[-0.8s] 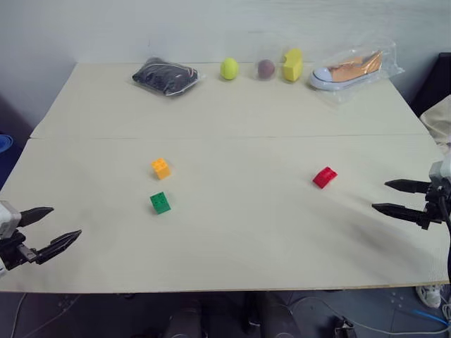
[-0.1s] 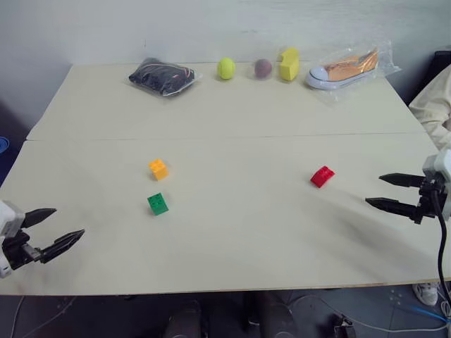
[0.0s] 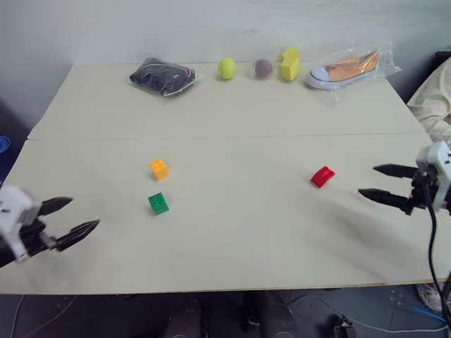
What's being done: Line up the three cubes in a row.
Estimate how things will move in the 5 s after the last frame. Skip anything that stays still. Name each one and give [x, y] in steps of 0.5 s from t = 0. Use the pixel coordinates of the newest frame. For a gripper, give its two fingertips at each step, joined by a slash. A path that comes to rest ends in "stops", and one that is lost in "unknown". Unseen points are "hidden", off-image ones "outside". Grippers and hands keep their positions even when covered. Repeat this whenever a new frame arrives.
red toy block: [322, 177] [321, 176] [315, 181] [294, 200] [275, 217] [273, 219] [275, 220] [276, 220] [279, 221] [281, 221] [283, 221]
green toy block: [158, 204] [157, 204] [156, 204] [157, 204] [156, 205] [155, 205] [156, 204] [159, 204] [181, 209] [215, 215] [228, 217]
orange toy block: [159, 169] [157, 169] [157, 169] [158, 169] [157, 169] [155, 170] [157, 169] [159, 169] [164, 167] [166, 166] [168, 166]
left gripper: [73, 199]/[100, 220] [142, 184]/[157, 218] [185, 176]/[192, 217] [192, 188]/[194, 230] [191, 199]/[192, 241] [164, 193]/[175, 227] [151, 193]/[164, 220] [153, 194]/[165, 212] [185, 200]/[191, 217] [220, 208]/[223, 225] [233, 210]/[235, 227]
right gripper: [373, 168]/[358, 190] [340, 168]/[326, 185] [315, 175]/[303, 188] [293, 194]/[287, 209] [272, 206]/[272, 229] [272, 192]/[275, 224] [274, 173]/[275, 209] [272, 163]/[272, 201] [280, 178]/[280, 216] [296, 189]/[294, 224] [305, 187]/[301, 221]

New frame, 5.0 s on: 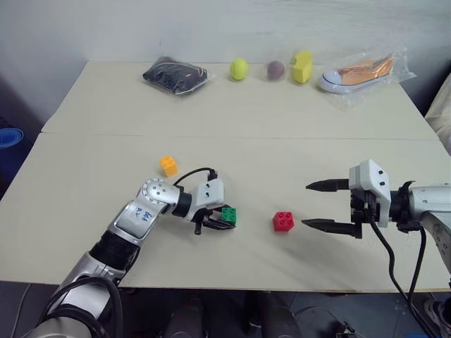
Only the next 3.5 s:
orange toy block: [168, 166] [165, 167] [166, 167] [168, 166] [165, 166] [164, 181] [163, 206] [164, 215]
left gripper: [233, 210]/[235, 227] [215, 200]/[219, 225] [156, 192]/[167, 220] [137, 169]/[152, 193] [162, 157]/[172, 174] [168, 173]/[174, 189] [170, 198]/[172, 215] [175, 211]/[173, 226]
right gripper: [305, 187]/[301, 221] [302, 185]/[300, 220] [299, 177]/[297, 213] [295, 175]/[293, 211] [295, 177]/[291, 212] [297, 183]/[293, 218] [298, 193]/[297, 230] [299, 197]/[300, 234]

